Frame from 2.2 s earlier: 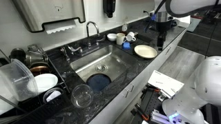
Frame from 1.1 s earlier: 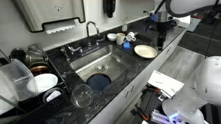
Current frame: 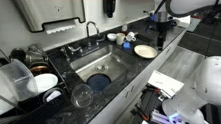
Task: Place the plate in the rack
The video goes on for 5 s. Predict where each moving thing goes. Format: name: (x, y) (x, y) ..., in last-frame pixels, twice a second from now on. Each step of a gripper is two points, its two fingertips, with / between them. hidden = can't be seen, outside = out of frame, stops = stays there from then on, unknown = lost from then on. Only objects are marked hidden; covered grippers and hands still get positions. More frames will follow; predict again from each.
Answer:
gripper: (163, 41)/(160, 49) (163, 41)/(160, 49) (163, 41)/(160, 49) (163, 41)/(160, 49) (163, 41)/(160, 49) (154, 43)/(150, 51) (146, 47)/(141, 54) (144, 48)/(140, 53) (141, 51)/(137, 55) (142, 51)/(137, 55) (141, 54)/(139, 56)

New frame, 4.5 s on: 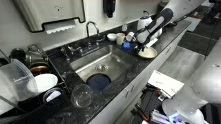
cream plate: (145, 51) (146, 51) (146, 50) (143, 47) (133, 47) (121, 46) (116, 45) (109, 44) (92, 36) (67, 36) (49, 43)
gripper: (142, 51)/(137, 55) (141, 54)/(139, 56) (140, 52)/(139, 53) (138, 45)/(138, 45) (129, 44)/(128, 44) (117, 40)/(117, 40) (116, 40)/(116, 40) (112, 38)/(111, 37) (95, 23)/(95, 22) (73, 15)/(73, 13) (46, 26)/(46, 24)

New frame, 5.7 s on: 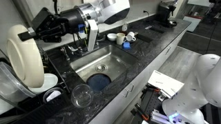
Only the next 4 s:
cream plate: (25, 56) (15, 60) (18, 68) (19, 68) (20, 69) (16, 72) (14, 74) stops
clear plastic container: (12, 84) (9, 87) stops
gripper: (25, 41)/(24, 40) (14, 46)/(13, 46) (17, 57)/(16, 57) (21, 64)/(20, 64) (18, 66)/(17, 66) (13, 70)/(12, 70) (12, 74)/outside (28, 60)/(10, 62) (57, 43)/(48, 46)

